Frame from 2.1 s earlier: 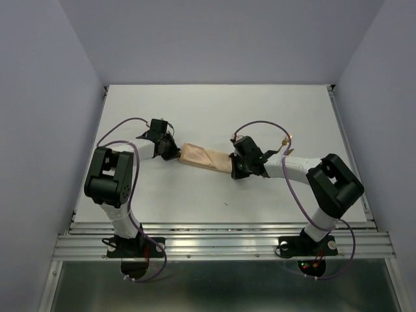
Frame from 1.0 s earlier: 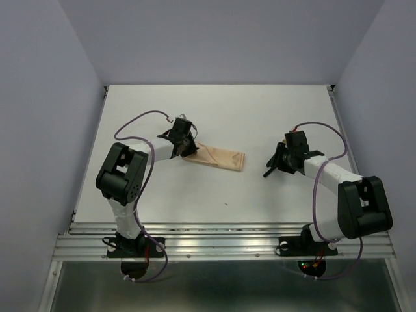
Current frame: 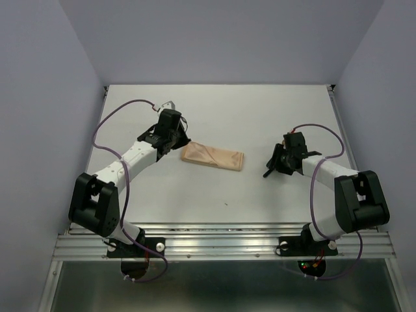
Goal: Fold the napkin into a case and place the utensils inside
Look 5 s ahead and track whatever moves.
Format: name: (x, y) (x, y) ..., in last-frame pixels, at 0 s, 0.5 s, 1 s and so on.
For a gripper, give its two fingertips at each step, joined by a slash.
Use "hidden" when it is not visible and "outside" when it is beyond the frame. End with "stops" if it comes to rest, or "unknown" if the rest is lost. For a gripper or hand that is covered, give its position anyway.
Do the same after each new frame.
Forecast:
gold fork with dark handle: (278, 151) (278, 151) (278, 151) (278, 151) (278, 151) (277, 150) (275, 149) (274, 145) (272, 135) (273, 132) (273, 131)
gold knife with dark handle: (278, 162) (276, 162) (274, 162) (274, 162) (274, 162) (272, 160) stops
robot's left gripper: (187, 140)/(187, 140) (190, 140)/(190, 140) (190, 145)/(190, 145) (188, 145)/(188, 145) (188, 147)/(188, 147) (185, 148)/(185, 148) (185, 149)/(185, 149) stops
robot's right gripper: (268, 167)/(277, 170) (256, 164)/(265, 168) (255, 140)/(267, 144) (263, 149)/(277, 152) (265, 157)/(280, 161) (262, 157)/(275, 161) (261, 152)/(273, 155) (259, 151)/(271, 154) (254, 140)/(266, 143) (251, 126)/(264, 128) (261, 126)/(275, 123)

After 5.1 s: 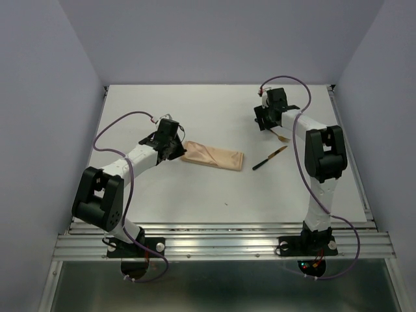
gold fork with dark handle: (273, 131) (273, 131) (273, 132) (272, 132) (258, 137) (245, 151) (238, 154) (233, 155) (228, 155) (223, 154) (220, 152)
robot's left gripper: (183, 153)/(183, 153) (184, 152)/(184, 152) (184, 153)/(184, 153) (185, 146)/(185, 146) (188, 148)/(188, 148) (183, 143)/(183, 143) (181, 142)/(181, 142) (183, 144)/(183, 144) (185, 145)/(185, 145) stops
robot's right gripper: (264, 126)/(276, 122) (265, 129)/(275, 126) (267, 128)/(268, 127) (268, 127)/(269, 126) (241, 135)/(241, 134) (236, 150)/(237, 148) (231, 154)/(231, 153) (226, 156)/(226, 154) (221, 155)/(221, 154) (216, 156)/(216, 154) (212, 153)/(213, 152)

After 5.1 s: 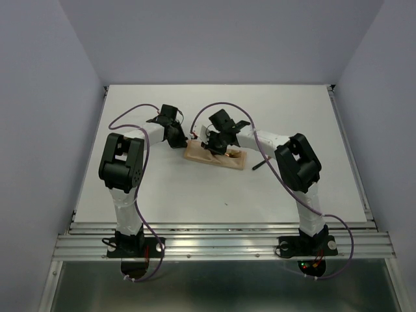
gold knife with dark handle: (270, 158) (270, 158) (270, 158) (270, 158) (270, 158) (270, 158) (270, 158) (270, 158) (269, 151) (270, 148) (272, 146)
robot's left gripper: (187, 146)/(187, 146) (187, 146)/(187, 146) (188, 146)/(188, 146) (188, 145)/(188, 145) (188, 145)/(188, 145) (187, 145)/(187, 145) (171, 131)/(171, 131) (168, 127)/(168, 127) (169, 128)/(169, 128) stops
robot's right gripper: (212, 153)/(213, 152) (212, 151)/(212, 150) (211, 148)/(212, 147) (211, 149)/(212, 148) (213, 149)/(214, 142) (231, 144)/(236, 135) (257, 162)/(270, 156) (263, 165)/(276, 160) (260, 156)/(272, 152) (259, 142)/(270, 137) (259, 141)/(268, 136)

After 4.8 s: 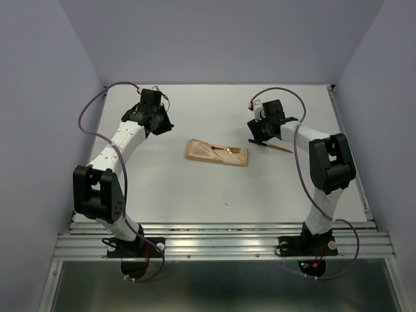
gold knife with dark handle: (270, 146) (274, 146) (273, 148) (269, 151) (269, 151) (267, 152) (261, 157) (254, 162) (248, 165) (241, 161) (233, 160)
robot's left gripper: (170, 129)/(170, 129) (172, 131)/(174, 130) (174, 131)/(176, 130) (177, 136)/(179, 135) (178, 138)/(180, 137) (183, 141)/(185, 140) (184, 144)/(185, 143) (185, 145)/(187, 145) (187, 148)/(189, 147) (190, 147)/(191, 146) (192, 145)/(194, 145)
robot's right gripper: (257, 139)/(267, 134) (261, 143)/(269, 139) (263, 144)/(266, 143) (263, 146)/(268, 144) (266, 147)/(269, 146) (267, 146)/(267, 146) (260, 139)/(260, 139) (243, 155)/(243, 155) (241, 163)/(241, 163) (234, 161)/(234, 160) (224, 160)/(224, 159)

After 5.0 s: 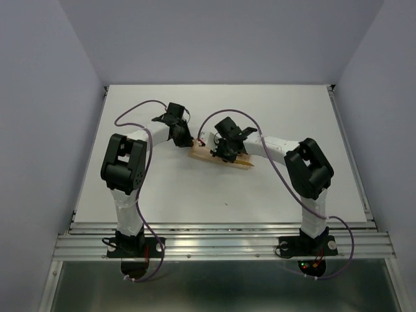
gold knife with dark handle: (233, 160) (229, 159) (228, 159) (228, 159) (228, 159) (228, 158) (227, 158) (227, 157) (227, 157) (226, 157) (224, 156)
robot's right gripper: (224, 160)/(224, 159) (221, 159)/(221, 159) (219, 160)/(221, 156) (222, 154)/(224, 149) (244, 162)/(247, 158) (242, 168)/(244, 164) (241, 166)/(243, 163) (240, 163)/(242, 159) (240, 162)/(242, 159) (240, 161)/(241, 160) (236, 161)/(237, 160)

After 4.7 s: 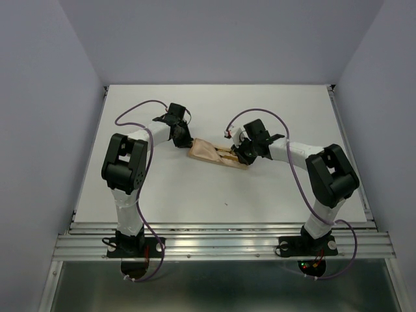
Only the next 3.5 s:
robot's right gripper: (239, 161)/(240, 160) (233, 160)/(233, 159) (229, 161)/(230, 159) (228, 151)/(233, 145) (242, 161)/(244, 158) (244, 158)/(246, 156) (240, 154)/(241, 152) (239, 155)/(243, 150)

